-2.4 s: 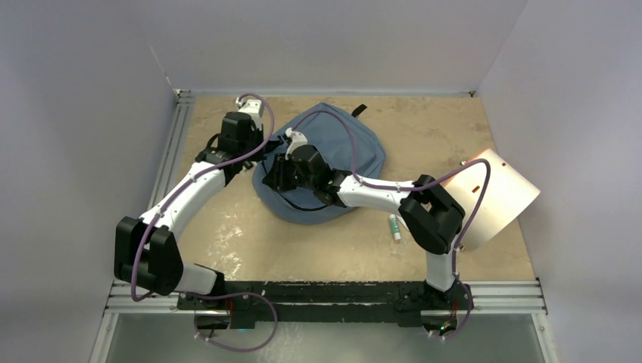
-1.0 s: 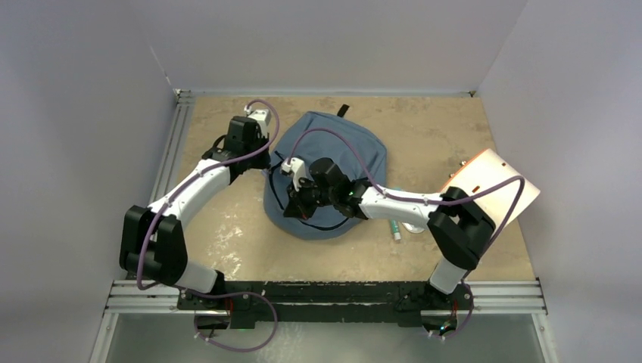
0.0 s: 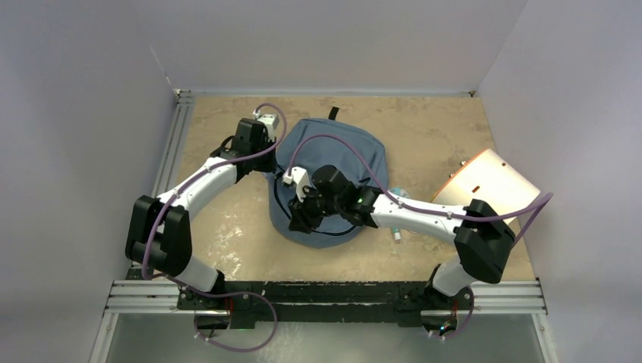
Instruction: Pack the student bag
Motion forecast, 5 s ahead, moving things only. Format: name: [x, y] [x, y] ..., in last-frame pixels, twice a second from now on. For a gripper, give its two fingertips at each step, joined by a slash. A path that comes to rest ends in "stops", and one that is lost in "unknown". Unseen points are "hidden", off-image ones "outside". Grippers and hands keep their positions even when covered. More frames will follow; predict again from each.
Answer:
robot's left gripper: [275, 164]/[276, 164] [276, 164]/[277, 164] [276, 164]/[278, 164] [278, 161]/[279, 161] [282, 158]/[283, 158] [284, 159]/[286, 159] [248, 127]/[269, 125] [249, 187]/[269, 183] [289, 209]/[307, 212] [300, 229]/[318, 234] [300, 236]/[317, 241]
robot's right gripper: [289, 227]/[294, 218] [269, 206]/[284, 199] [274, 201]/[281, 198] [277, 203]/[277, 203] [277, 209]/[277, 209] [277, 209]/[278, 209] [265, 212]/[270, 207] [302, 177]/[311, 177] [358, 164]/[365, 171] [361, 175]/[366, 183] [362, 174]/[366, 182]

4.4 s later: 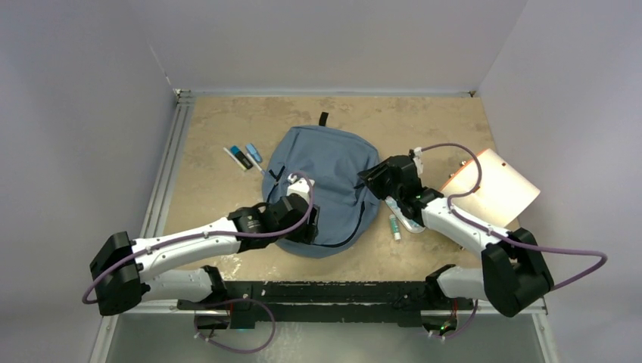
robot's left gripper: [299, 226]/[317, 231] [300, 235]/[317, 240] [300, 237]/[317, 242] [300, 237]/[317, 242] [300, 238]/[317, 243] [303, 235]/[320, 240] [332, 219]/[348, 226] [343, 230]/[359, 238] [348, 231]/[364, 238] stops
robot's right gripper: [360, 173]/[365, 181] [362, 174]/[366, 182] [361, 179]/[365, 188] [357, 182]/[360, 190] [359, 184]/[359, 184] [359, 176]/[359, 176] [348, 174]/[348, 174] [334, 172]/[334, 172] [314, 172]/[314, 172] [303, 173]/[303, 173] [290, 170]/[290, 170]

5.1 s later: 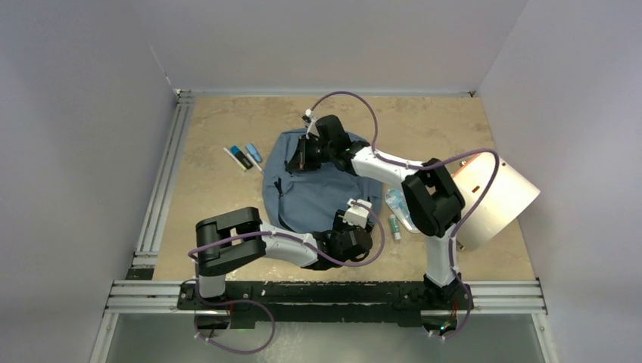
robot's left gripper: [349, 230]/[366, 237] [349, 230]/[366, 237] [335, 238]/[355, 245] [273, 259]/[296, 254] [263, 262]/[286, 253] [276, 236]/[298, 229] [273, 196]/[293, 190] [263, 180]/[282, 173] [288, 177]/[309, 169] [294, 182]/[315, 173] [292, 195]/[308, 187]
robot's right gripper: [286, 169]/[286, 169] [278, 171]/[280, 171] [307, 120]/[329, 120] [337, 149]/[360, 148] [332, 161]/[353, 157] [332, 176]/[351, 170] [323, 192]/[339, 185] [320, 181]/[337, 173] [331, 167]/[347, 163] stops

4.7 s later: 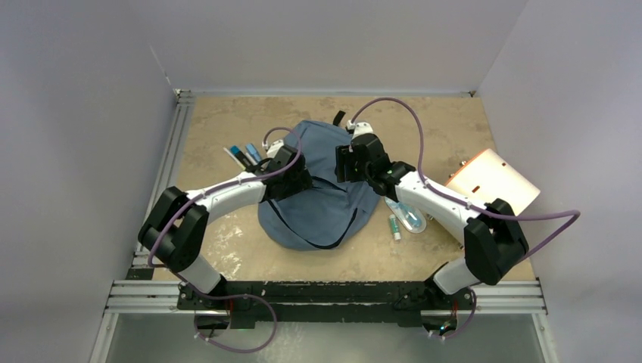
robot's left gripper: [291, 192]/[310, 183] [292, 195]/[308, 188] [292, 197]/[306, 190] [293, 197]/[306, 191] [293, 198]/[306, 192] [293, 200]/[305, 193] [288, 200]/[302, 193] [283, 198]/[300, 190] [302, 211]/[320, 206] [344, 237]/[363, 238] [341, 241]/[360, 238]
robot's right gripper: [337, 170]/[354, 167] [325, 174]/[345, 165] [314, 179]/[331, 163] [321, 184]/[334, 166] [324, 171]/[334, 160] [326, 166]/[326, 166] [326, 162]/[326, 162] [327, 162]/[327, 162] [324, 157]/[324, 157] stops

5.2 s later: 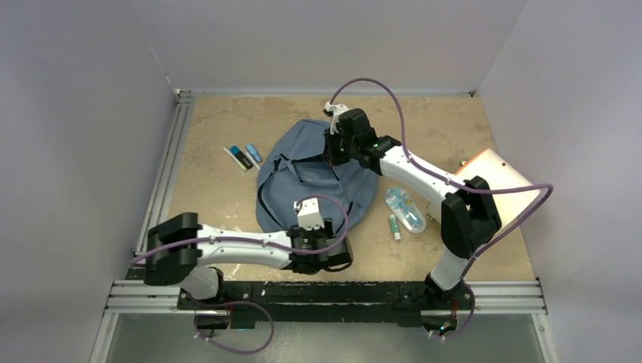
green and white glue stick: [395, 229] [395, 229] [395, 229] hidden hidden hidden hidden hidden [324, 211] [310, 178] [318, 170]
robot's left gripper: [312, 244]/[332, 240] [348, 233]/[368, 236] [372, 220]/[392, 225] [379, 226]/[398, 231] [379, 225]/[399, 229] [381, 224]/[397, 228] [379, 228]/[385, 230] [350, 253]/[355, 255] [324, 221]/[329, 221] [308, 183]/[313, 181] [321, 171]/[326, 169]

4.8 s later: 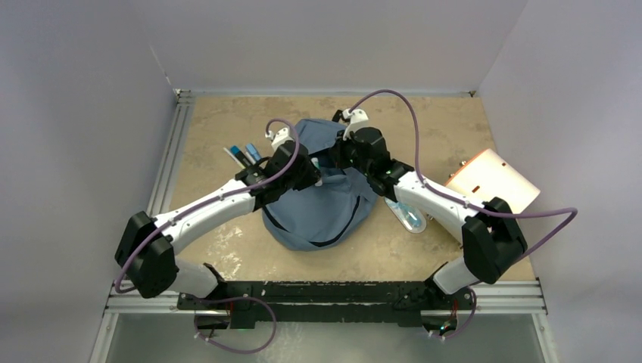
green and white glue stick: [317, 172] [320, 167] [328, 165] [329, 167] stops
white pen with yellowish cap: [235, 159] [235, 159] [235, 159] hidden hidden [235, 159] [235, 159] [235, 159] [233, 161] [242, 164] [269, 171]
robot's left gripper: [316, 175]/[321, 173] [320, 171]/[324, 168] [325, 163]/[333, 158] [301, 166]/[317, 158] [232, 168]/[247, 156] [226, 165]/[238, 155] [225, 166]/[236, 158] [228, 166]/[237, 159] [228, 164]/[235, 160] [231, 170]/[233, 169] [270, 174]/[273, 172]

